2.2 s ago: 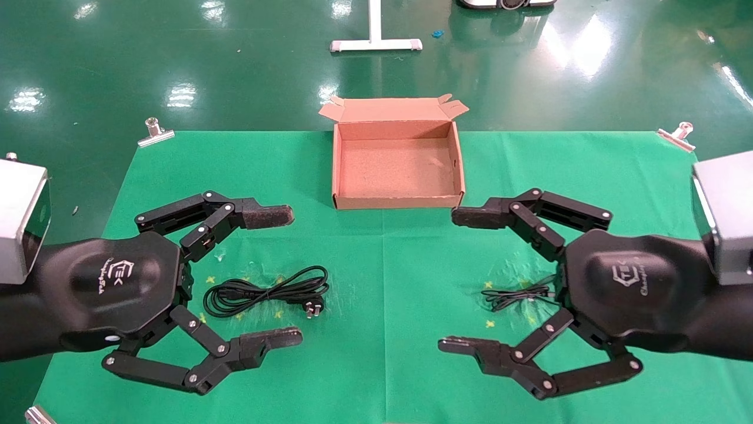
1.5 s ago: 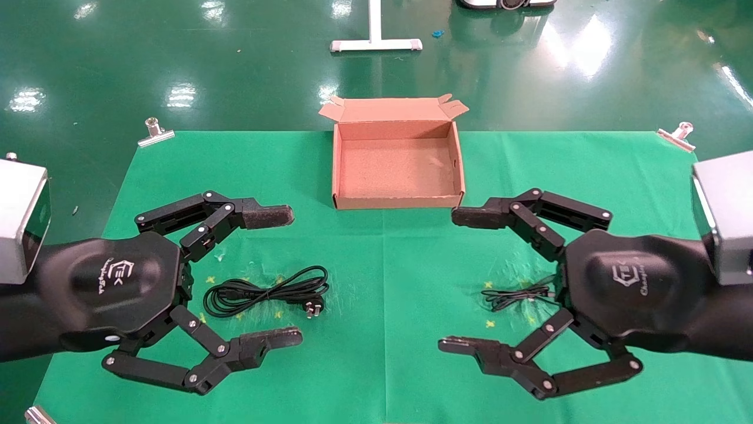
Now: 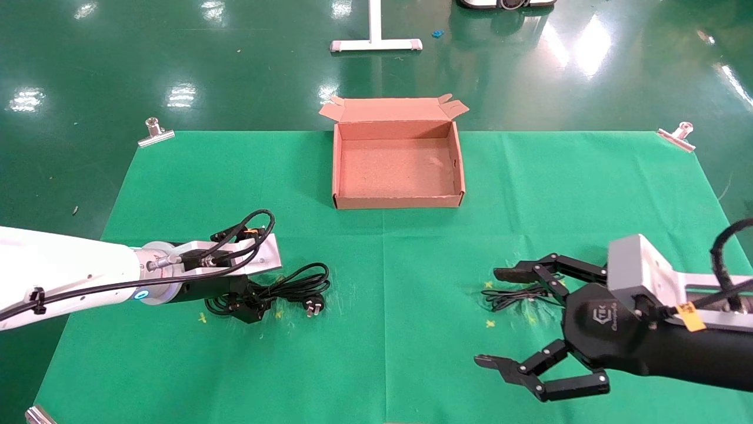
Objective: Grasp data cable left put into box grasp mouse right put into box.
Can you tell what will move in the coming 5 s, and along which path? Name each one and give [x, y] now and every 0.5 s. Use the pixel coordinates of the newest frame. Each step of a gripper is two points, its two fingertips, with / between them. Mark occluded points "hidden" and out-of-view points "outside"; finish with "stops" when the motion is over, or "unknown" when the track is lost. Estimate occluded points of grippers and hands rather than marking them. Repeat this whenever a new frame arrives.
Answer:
black coiled power cable: [267, 292] [267, 292] [267, 292] [267, 292] [268, 286] [271, 281] [279, 280] [320, 208] [404, 168] [399, 175] [395, 183]
black wired mouse: [537, 298] [537, 298] [537, 298] [537, 298] [537, 298] [537, 297] [540, 293] [562, 276] [620, 240] [584, 196] [547, 151]
robot's left gripper: [269, 299]/[263, 254] [270, 299]/[264, 254] [270, 299]/[264, 254] [270, 299]/[264, 255] [272, 295]/[267, 259] [273, 286]/[271, 268] [283, 278]/[282, 271] [332, 202]/[332, 196] [399, 174]/[399, 168] [377, 163]/[376, 152] [267, 143]/[257, 117]
robot's right gripper: [496, 352]/[509, 289] [525, 335]/[539, 285] [512, 316]/[527, 272] [509, 313]/[525, 270] [510, 312]/[524, 274] [510, 305]/[518, 282] [511, 291]/[514, 284] [526, 250]/[527, 248] [609, 179]/[611, 176] [654, 95]/[657, 92] [558, 64]/[560, 61]

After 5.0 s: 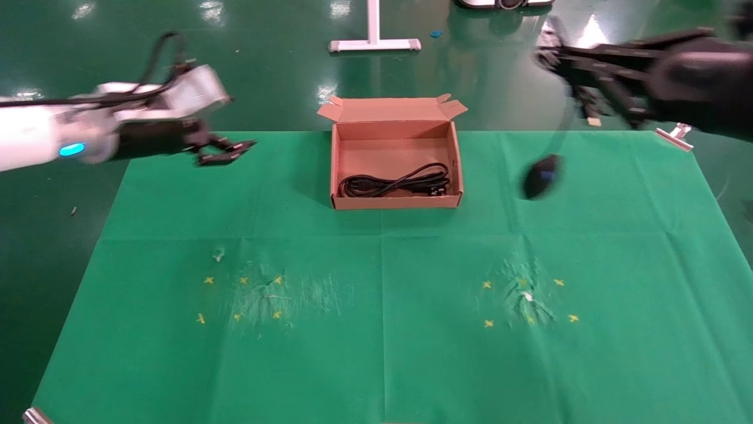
black wired mouse: [547, 151] [407, 137] [379, 144] [385, 155] stops
robot's left gripper: [267, 143]/[257, 117] [245, 156]/[226, 114] [244, 160]/[222, 113] [244, 160]/[223, 113] [244, 160]/[223, 113] [244, 160]/[223, 113] [250, 171]/[228, 124] [276, 215]/[256, 170] [301, 253]/[282, 202] [311, 286]/[297, 221] [290, 327]/[284, 232]
robot's right gripper: [558, 64]/[560, 61] [395, 67]/[396, 64] [390, 102]/[391, 99] [389, 105]/[395, 97] [393, 126]/[409, 105] [406, 161]/[431, 122] [426, 210]/[449, 154] [451, 295]/[463, 211] [461, 329]/[468, 234] stops

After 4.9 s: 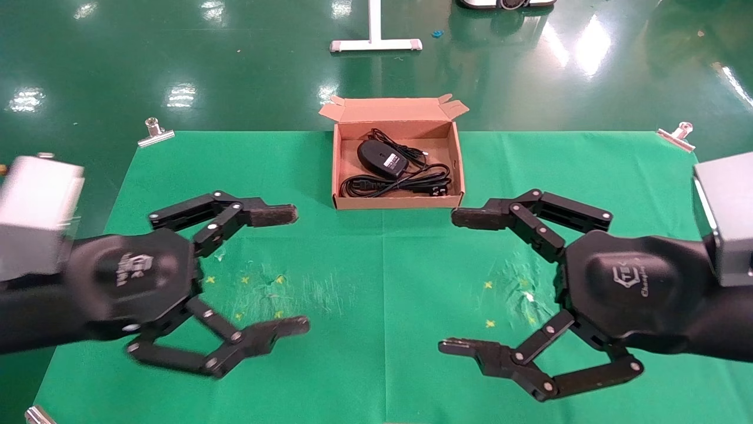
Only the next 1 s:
robot's left gripper: [298, 317]/[290, 230] [282, 335]/[278, 233] [286, 330]/[281, 232]

